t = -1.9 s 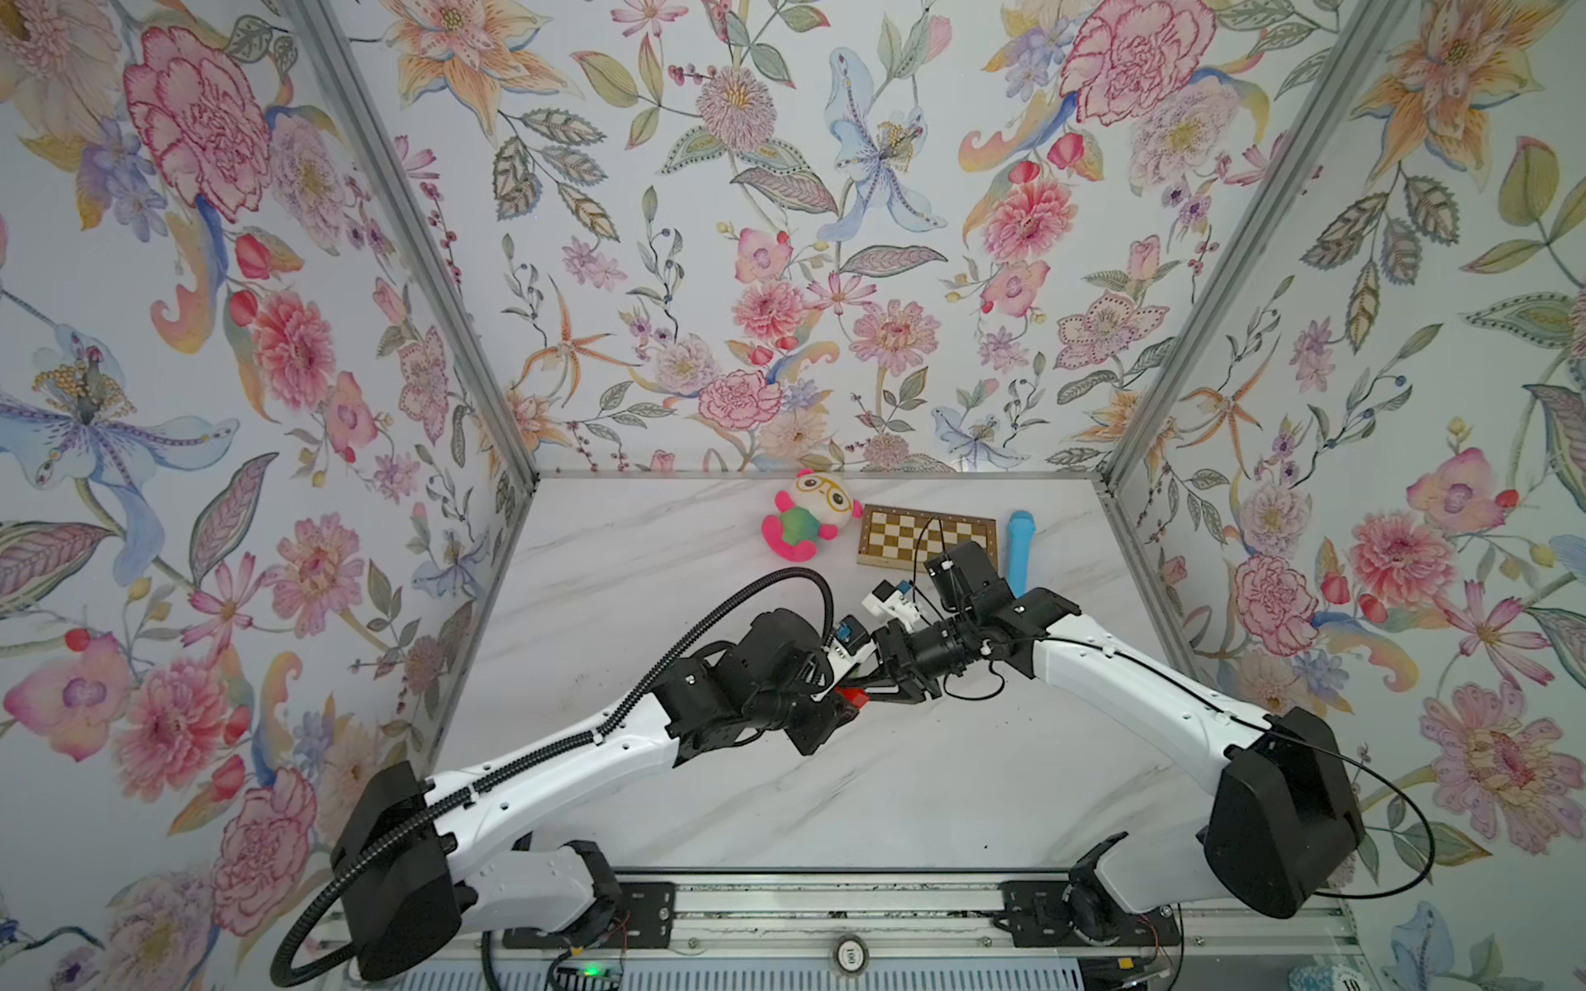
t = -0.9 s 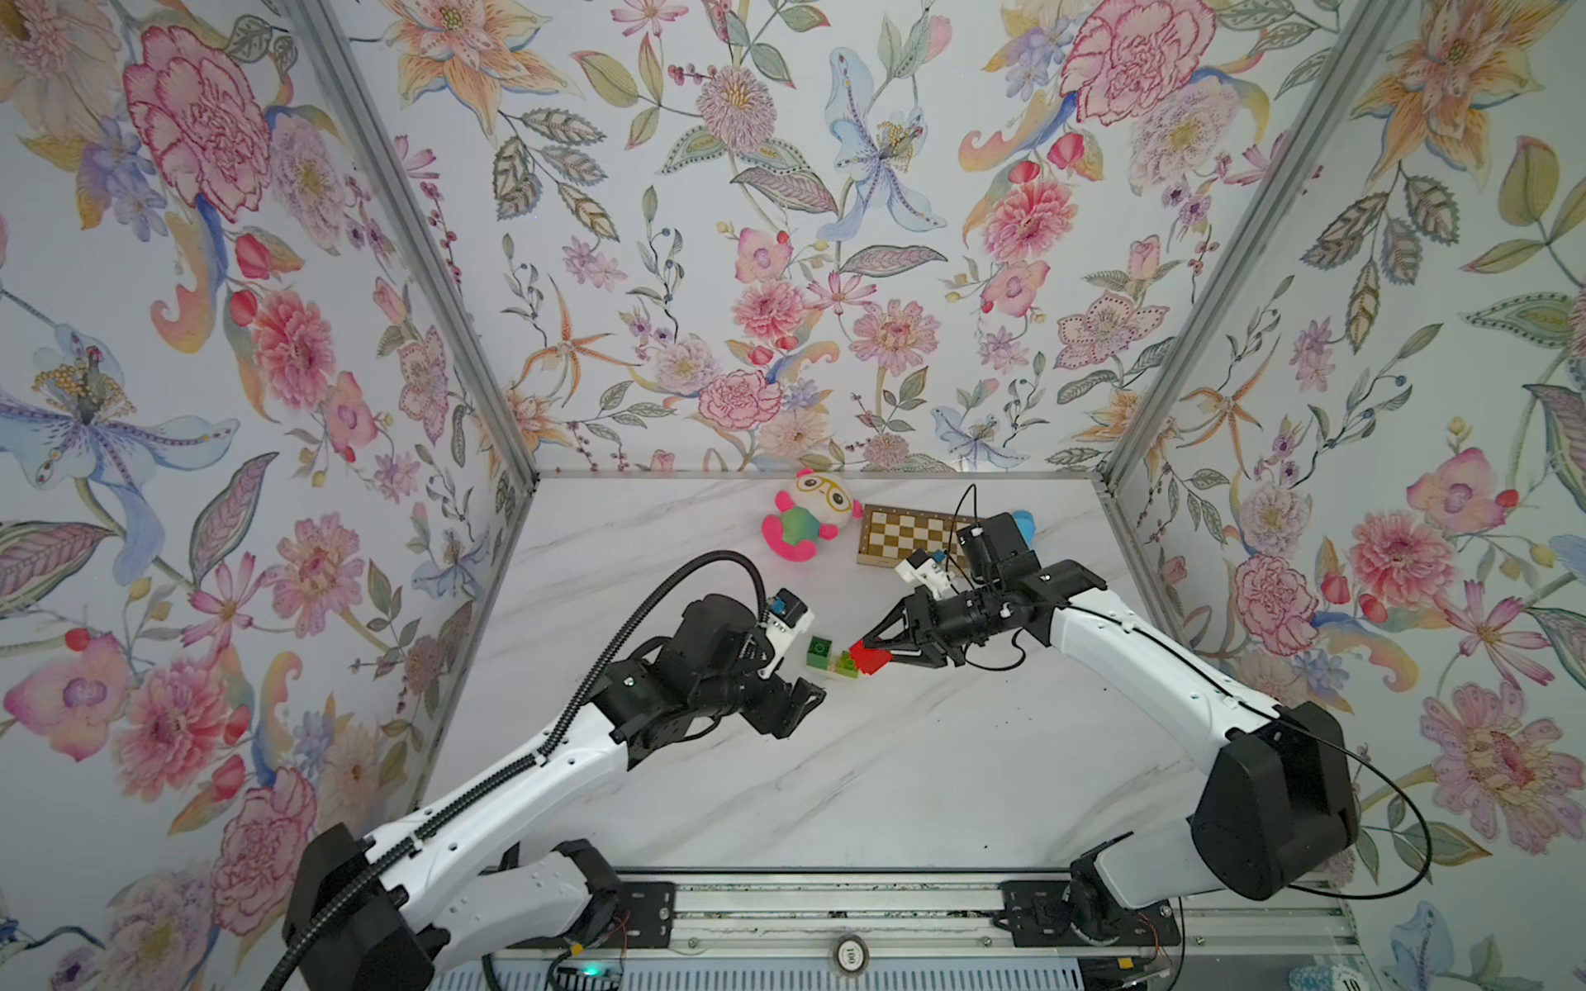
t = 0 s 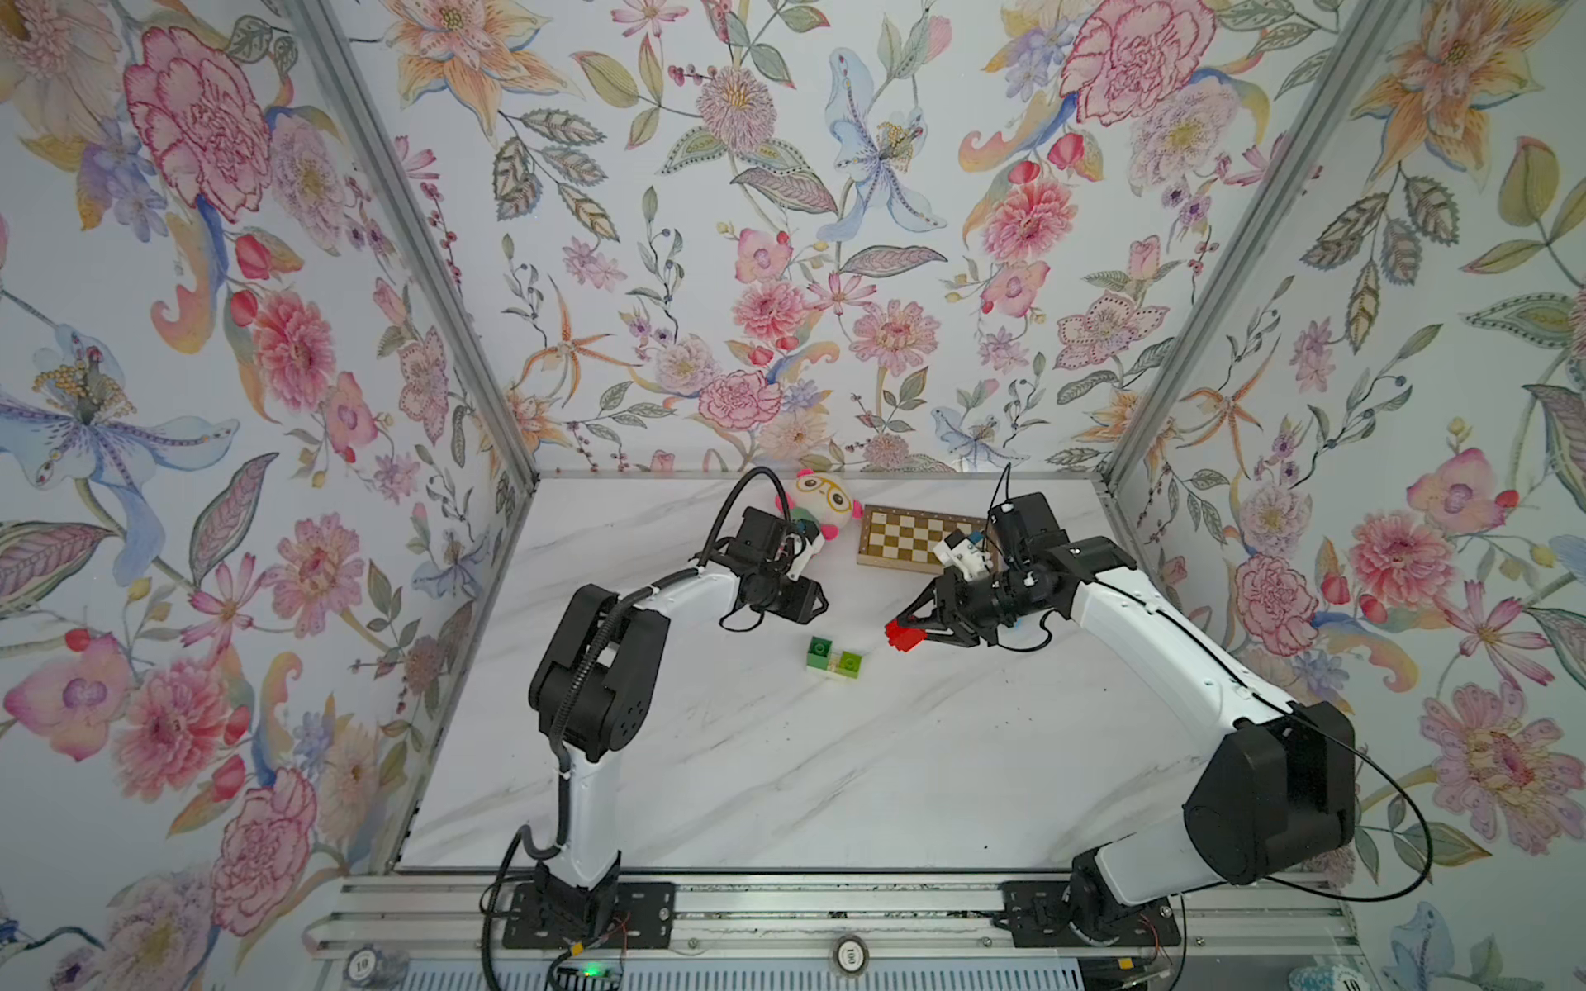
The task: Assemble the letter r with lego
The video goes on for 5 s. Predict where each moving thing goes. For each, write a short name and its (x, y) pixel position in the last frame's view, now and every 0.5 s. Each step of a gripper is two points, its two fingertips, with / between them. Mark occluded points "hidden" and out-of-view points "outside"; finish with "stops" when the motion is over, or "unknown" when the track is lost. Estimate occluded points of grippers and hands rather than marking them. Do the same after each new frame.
red lego brick: (904, 634) (909, 643) (875, 638) (846, 652) hidden (813, 664) (815, 664) (815, 664) hidden hidden hidden
robot's left gripper: (808, 599)/(828, 607) (809, 641)/(828, 649) (758, 623)/(785, 627) (713, 660)/(768, 660) (687, 666)/(743, 660) (680, 671)/(737, 665) (680, 675)/(737, 669) (678, 674)/(735, 669) (676, 668)/(735, 663) stops
robot's right gripper: (899, 622)/(912, 632) (904, 629)/(918, 639) (861, 623)/(881, 622) (836, 650)/(855, 642) (813, 643)/(831, 633) (806, 661)/(823, 651) stops

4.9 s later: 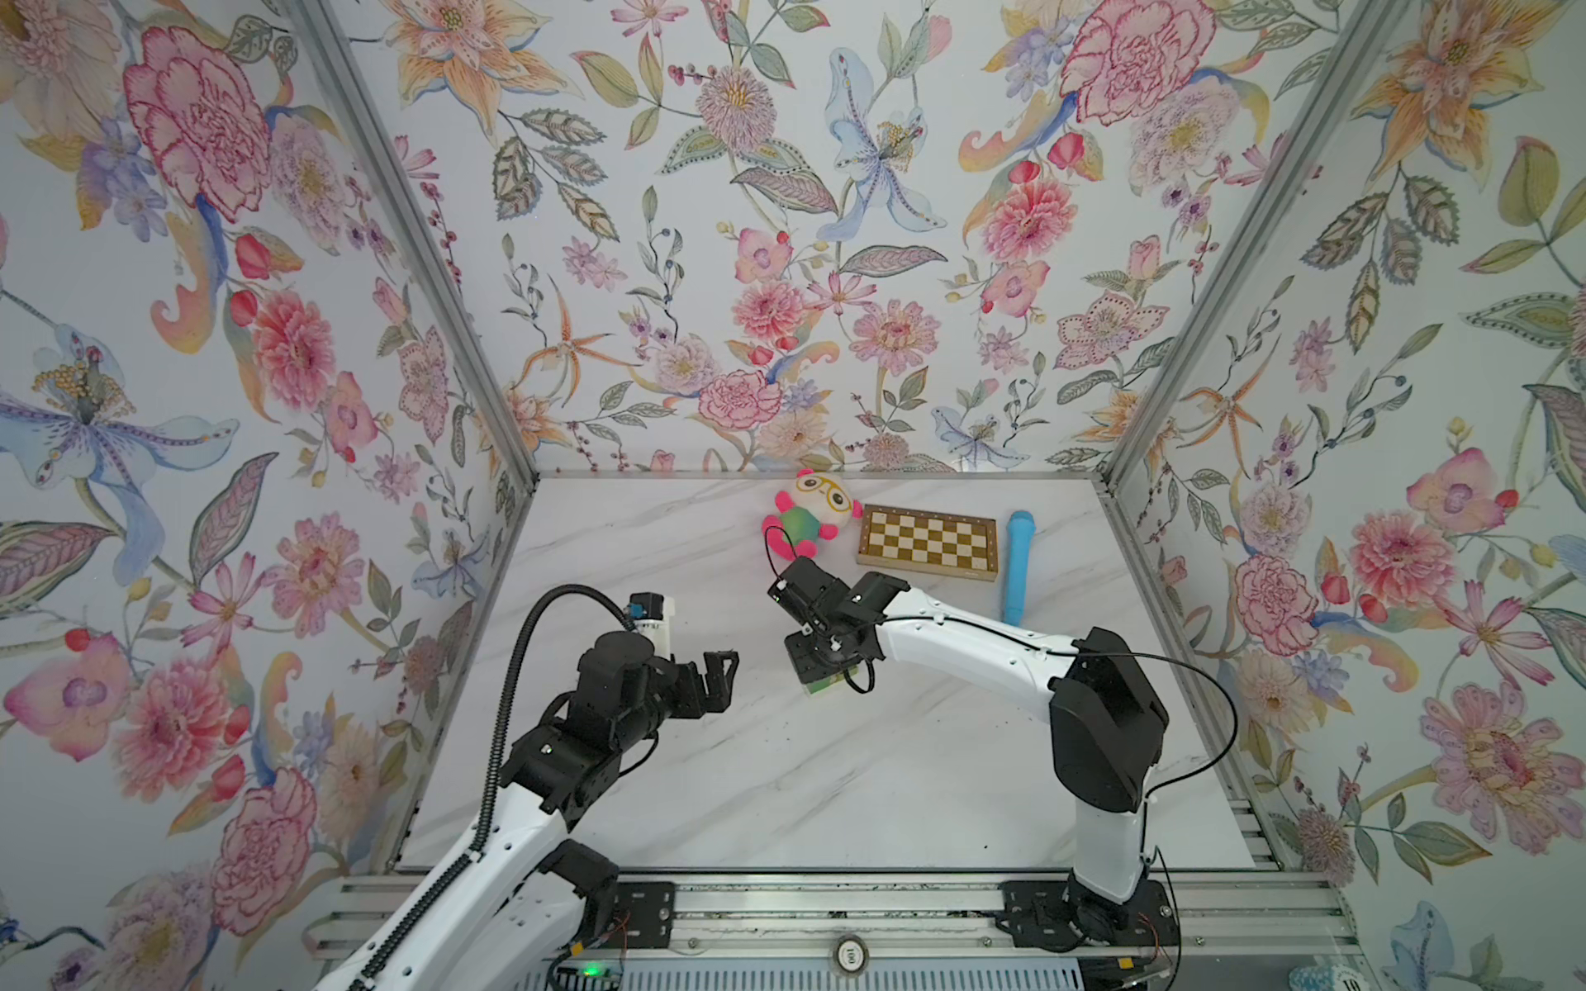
robot's left gripper: (676, 659)/(736, 658) (677, 651)/(738, 653) (672, 644)/(733, 646) (665, 630)/(727, 633) (663, 647)/(723, 650) (668, 653)/(728, 656) (669, 652)/(727, 656) (677, 649)/(735, 655) (679, 635)/(737, 644) (657, 622)/(719, 631) (620, 621)/(687, 627)
robot's right gripper: (804, 665)/(823, 658) (803, 665)/(823, 659) (801, 669)/(827, 661) (791, 649)/(830, 637) (797, 646)/(837, 631) (790, 670)/(829, 654) (794, 672)/(825, 659) (796, 666)/(818, 657) (807, 669)/(830, 661) (828, 679)/(851, 673) (823, 674)/(848, 668)

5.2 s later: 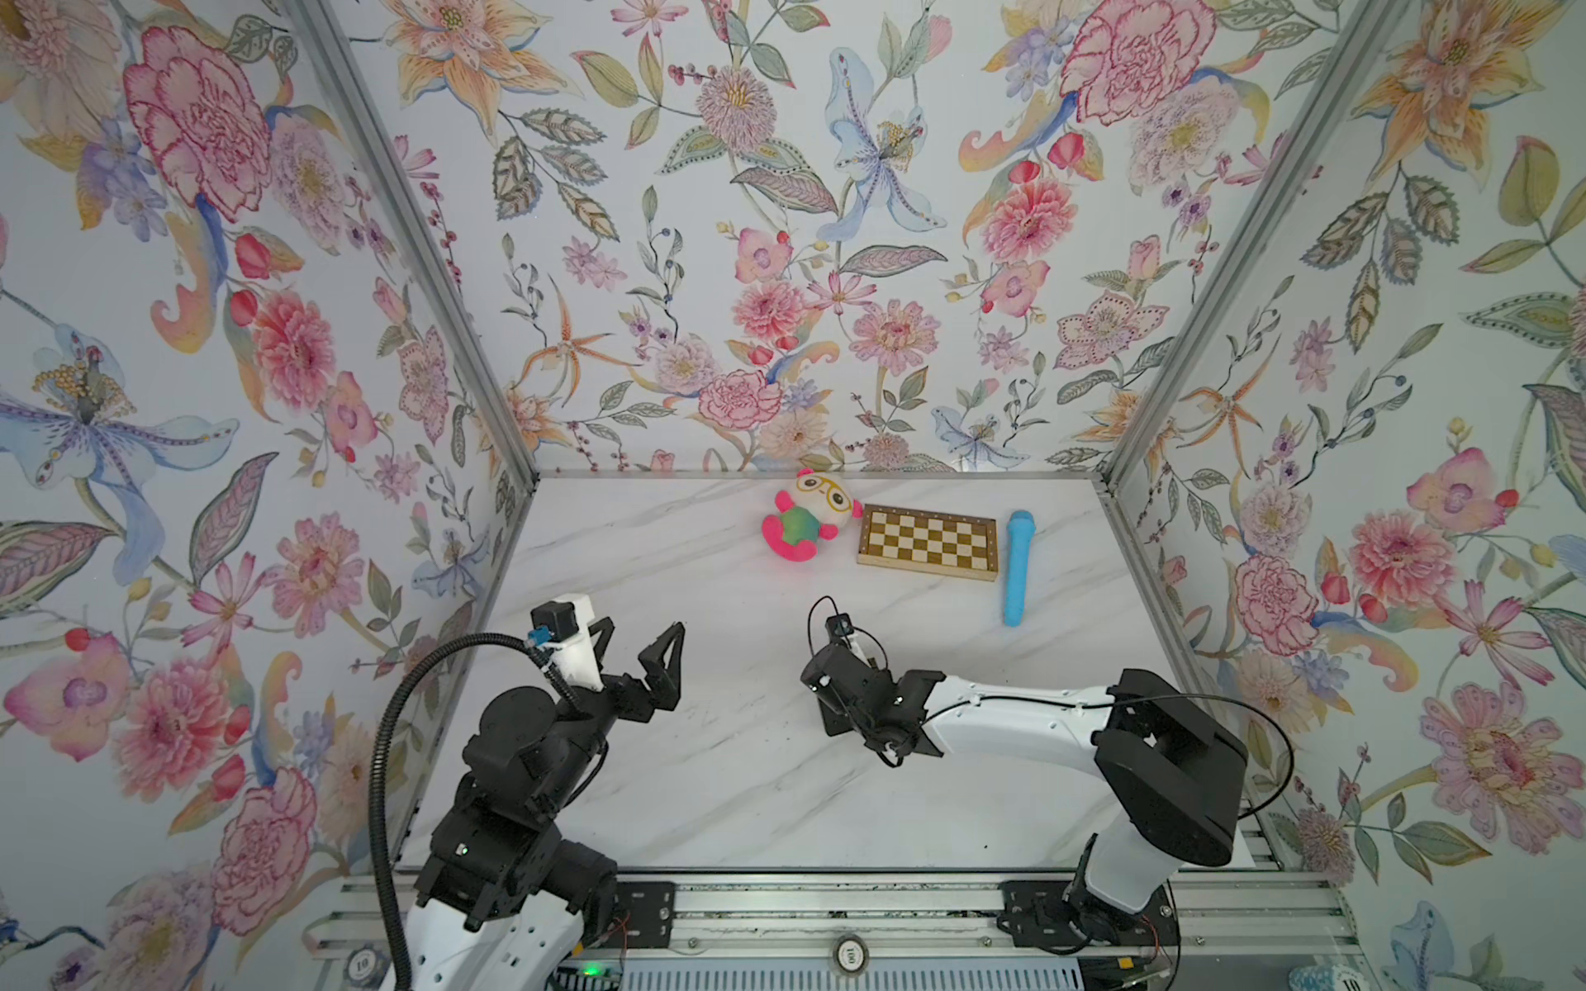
red lego brick: hidden (838, 661) (838, 661) (838, 661) (838, 661) (838, 661) hidden hidden (880, 758) stops
white, green and lime lego assembly: hidden hidden (852, 671) (852, 671) (852, 671) (852, 671) hidden hidden (880, 721) stops
robot's left gripper: (613, 621)/(681, 627) (607, 610)/(676, 616) (669, 638)/(729, 637) (688, 634)/(745, 633) (687, 630)/(744, 631) (686, 630)/(744, 633) (675, 620)/(735, 625) (678, 617)/(743, 630) (679, 608)/(745, 617) (686, 610)/(752, 618) (673, 611)/(739, 619)
robot's right gripper: (827, 692)/(854, 684) (828, 685)/(867, 675) (805, 626)/(851, 618) (819, 644)/(854, 637) (818, 656)/(846, 649) (822, 657)/(842, 652) (848, 710)/(870, 704) (866, 749)/(897, 743) (891, 701)/(915, 701) (915, 765)/(932, 766) (881, 764)/(898, 764)

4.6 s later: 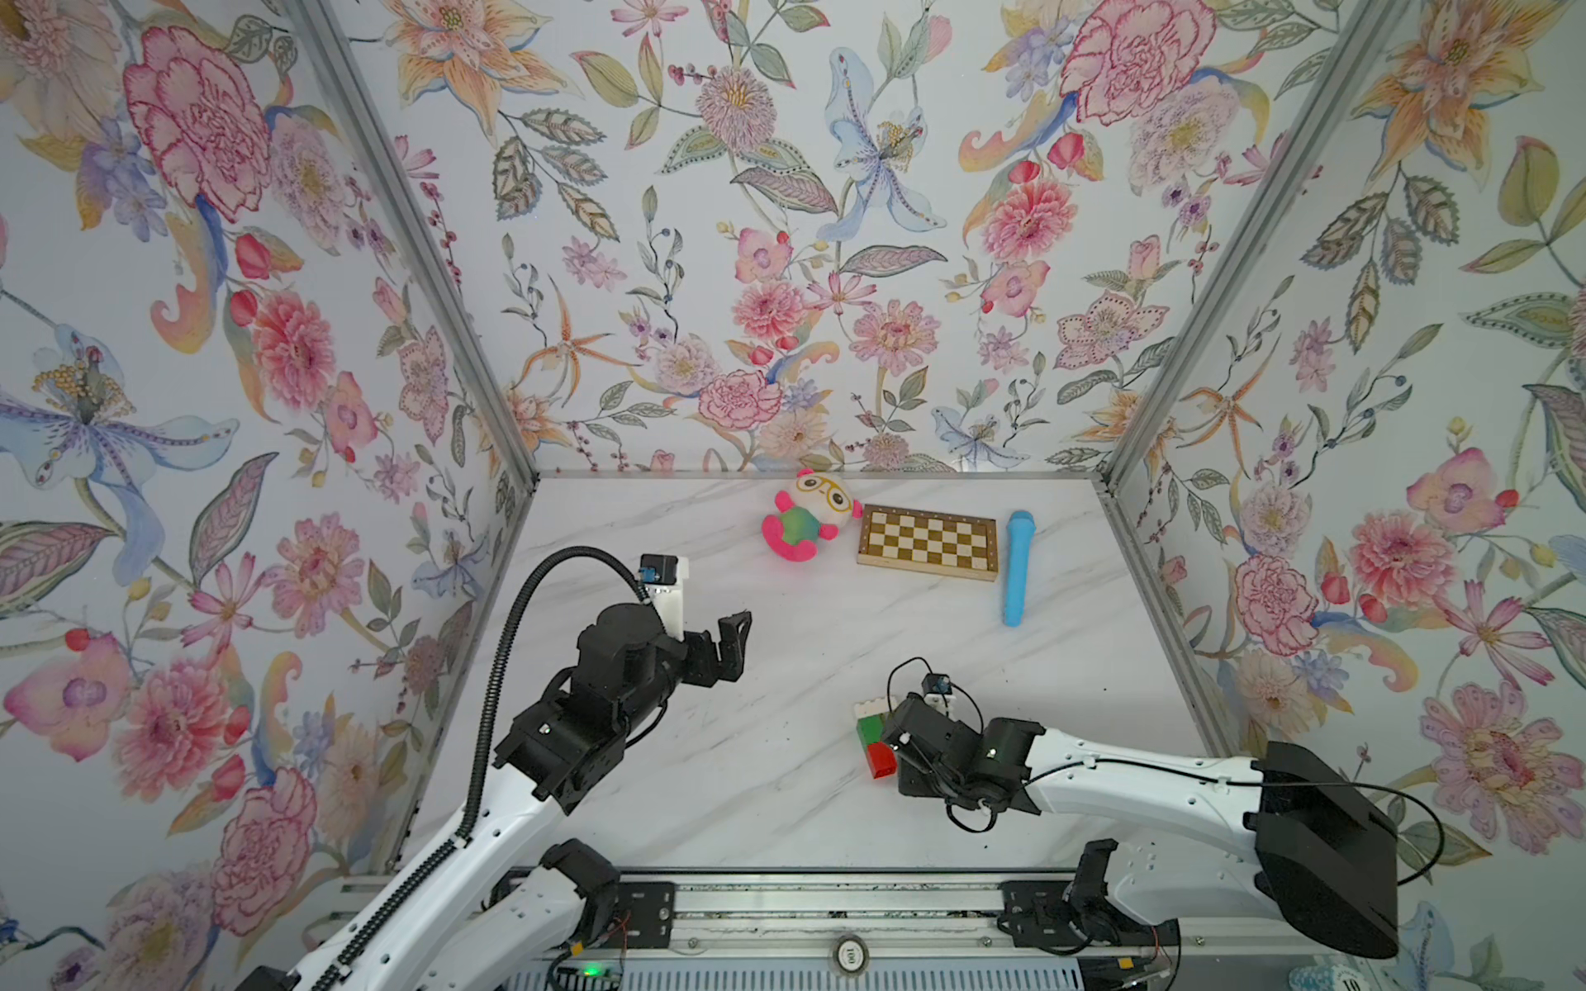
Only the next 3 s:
robot's left gripper: (683, 609)/(748, 617) (671, 612)/(737, 620) (599, 611)/(673, 606) (544, 641)/(613, 628) (567, 625)/(632, 619) (563, 608)/(630, 602) unknown
robot's right gripper: (907, 765)/(924, 766) (877, 761)/(896, 761) (984, 611)/(1055, 622) (1029, 626)/(1093, 638) (1010, 622)/(1072, 626) (1011, 611)/(1073, 613) unknown

